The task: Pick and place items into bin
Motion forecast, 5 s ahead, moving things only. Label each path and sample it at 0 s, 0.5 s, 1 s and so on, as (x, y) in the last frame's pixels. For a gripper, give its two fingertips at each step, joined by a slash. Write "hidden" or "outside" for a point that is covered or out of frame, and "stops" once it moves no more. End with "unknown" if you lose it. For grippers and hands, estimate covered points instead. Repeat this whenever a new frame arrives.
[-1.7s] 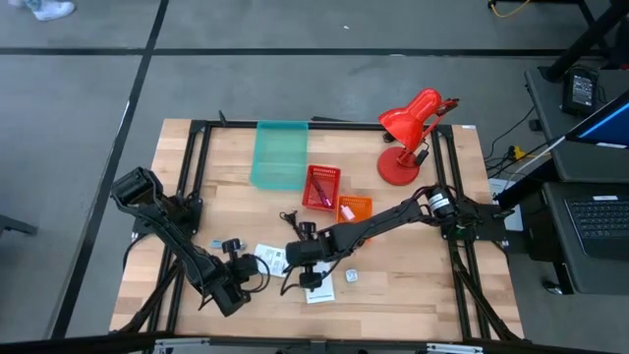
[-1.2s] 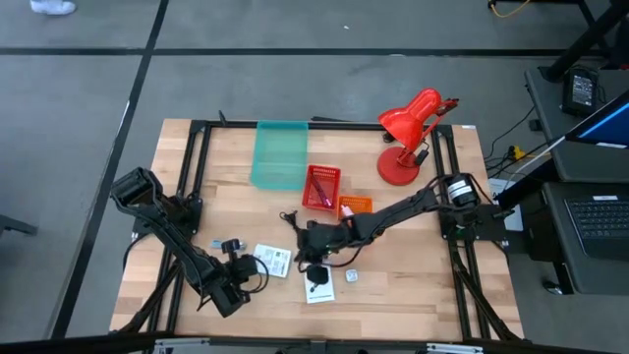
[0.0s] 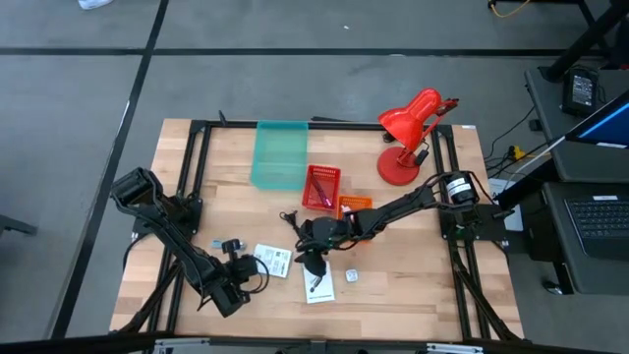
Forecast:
white booklet with printed text: (271, 260) (271, 260) (271, 260) (271, 259) (271, 259) (270, 259) (271, 259) (271, 261) (272, 266) (273, 271) (273, 274)
robot's right gripper: (295, 261)/(297, 252) (292, 258)/(294, 249) (290, 256)/(292, 247) (289, 258)/(292, 250) (286, 258)/(288, 250) (289, 256)/(292, 248) (286, 257)/(288, 249) (287, 260)/(289, 253) (286, 270)/(288, 262) (283, 274)/(285, 266) (284, 275)/(284, 273)

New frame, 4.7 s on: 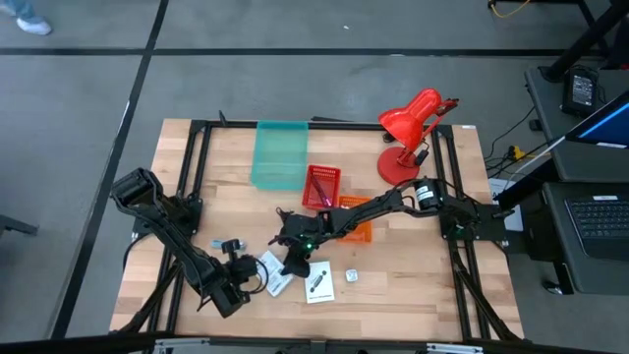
white booklet with printed text: (273, 273) (272, 274) (272, 276) (272, 273) (274, 259) (290, 224) (295, 215) (294, 194) (288, 175) (280, 158) (278, 153)
robot's left gripper: (251, 267)/(251, 267) (252, 267)/(252, 267) (250, 267)/(250, 267) (242, 270)/(242, 270) (243, 273)/(243, 273) (247, 271)/(247, 271) (261, 243)/(261, 243) (260, 234)/(260, 234) (278, 252)/(278, 252) (280, 239)/(280, 239) (281, 241)/(281, 241)
robot's right gripper: (284, 276)/(284, 269) (283, 274)/(284, 272) (284, 274)/(284, 274) (285, 269)/(285, 268) (288, 255)/(287, 255) (302, 226)/(302, 225) (307, 217)/(307, 217) (307, 197)/(307, 197) (305, 165)/(305, 165) (294, 164)/(294, 163) (288, 158)/(288, 157)

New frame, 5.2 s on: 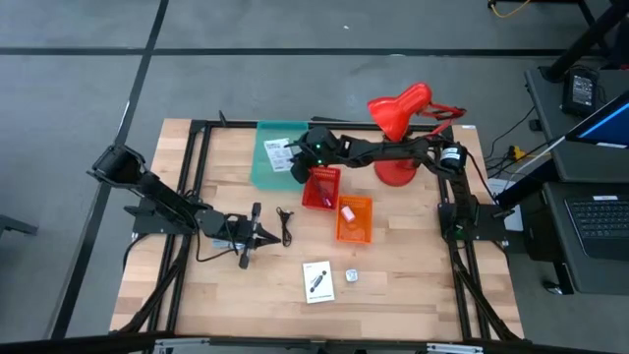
robot's left gripper: (281, 241)/(281, 242) (281, 241)/(281, 241) (282, 238)/(282, 238) (288, 247)/(288, 247) (300, 261)/(300, 261) (308, 268)/(308, 268) (304, 270)/(304, 270) (305, 266)/(305, 266) (304, 268)/(304, 268) (303, 268)/(303, 268) (311, 266)/(311, 266)
robot's right gripper: (292, 160)/(292, 159) (290, 160)/(293, 156) (289, 184)/(290, 180) (316, 215)/(316, 215) (335, 261)/(335, 261) (347, 267)/(347, 267) (354, 272)/(354, 272) stops

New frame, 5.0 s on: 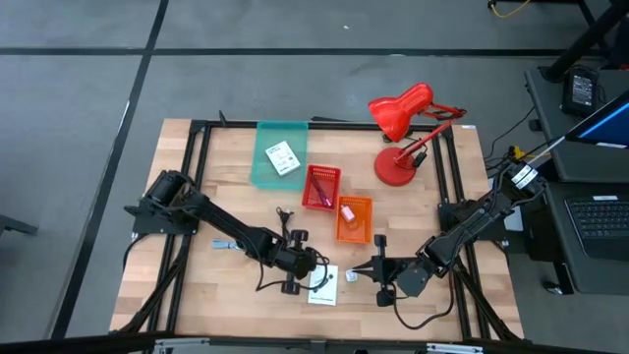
robot's right gripper: (353, 270)/(353, 270) (353, 270)/(353, 270) (353, 270)/(353, 270) (353, 271)/(353, 270) (345, 288)/(345, 288) (352, 309)/(349, 301) (341, 305)/(337, 295) (338, 300)/(335, 291) (335, 296)/(333, 287) (328, 285)/(327, 278) (327, 280)/(327, 279)

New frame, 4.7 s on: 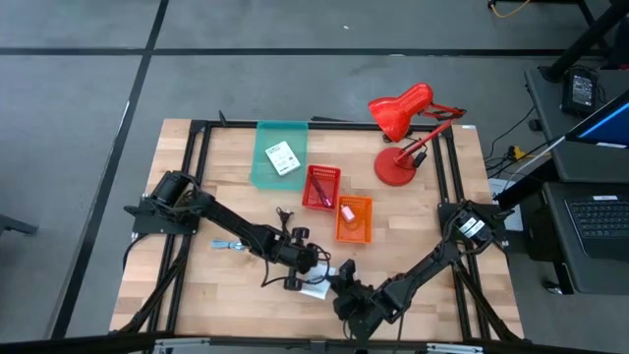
white booklet with trimmer picture: (318, 279) (321, 274) (324, 269) (321, 260) (310, 242) (297, 215) (286, 183) (285, 171) (287, 163) (289, 156) (279, 162)
robot's left gripper: (310, 264)/(310, 265) (307, 260)/(307, 260) (302, 263)/(302, 263) (298, 266)/(298, 266) (292, 261)/(292, 261) (276, 234)/(276, 235) (272, 230)/(272, 230) stops
robot's right gripper: (327, 281)/(327, 279) (328, 280)/(328, 279) (334, 272)/(334, 271) (340, 260)/(340, 259) (328, 245)/(328, 244) (303, 220)/(303, 219) (290, 196)/(290, 194) (290, 175)/(291, 174) (293, 166)/(293, 165) stops

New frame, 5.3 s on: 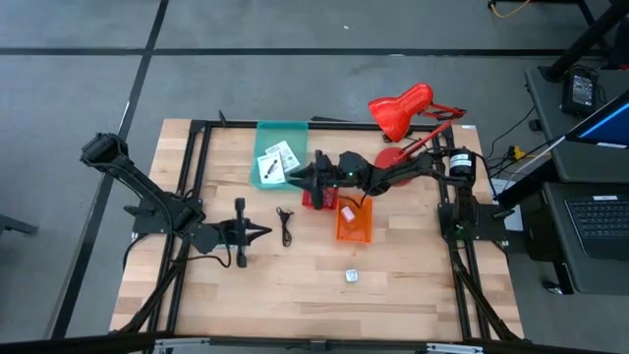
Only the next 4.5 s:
robot's left gripper: (272, 230)/(272, 230) (273, 239)/(273, 239) (274, 245)/(274, 245) (254, 247)/(254, 247) (229, 251)/(230, 252) (232, 243)/(233, 252) (219, 241)/(221, 250) (218, 244)/(220, 251) (219, 248)/(219, 249) (230, 244)/(230, 245)
robot's right gripper: (289, 182)/(289, 177) (288, 200)/(288, 200) (301, 214)/(301, 214) (315, 212)/(315, 212) (317, 206)/(317, 206) (317, 204)/(317, 204) (317, 204)/(317, 204) (317, 204)/(317, 204) (318, 206)/(318, 205) (319, 213)/(319, 213)

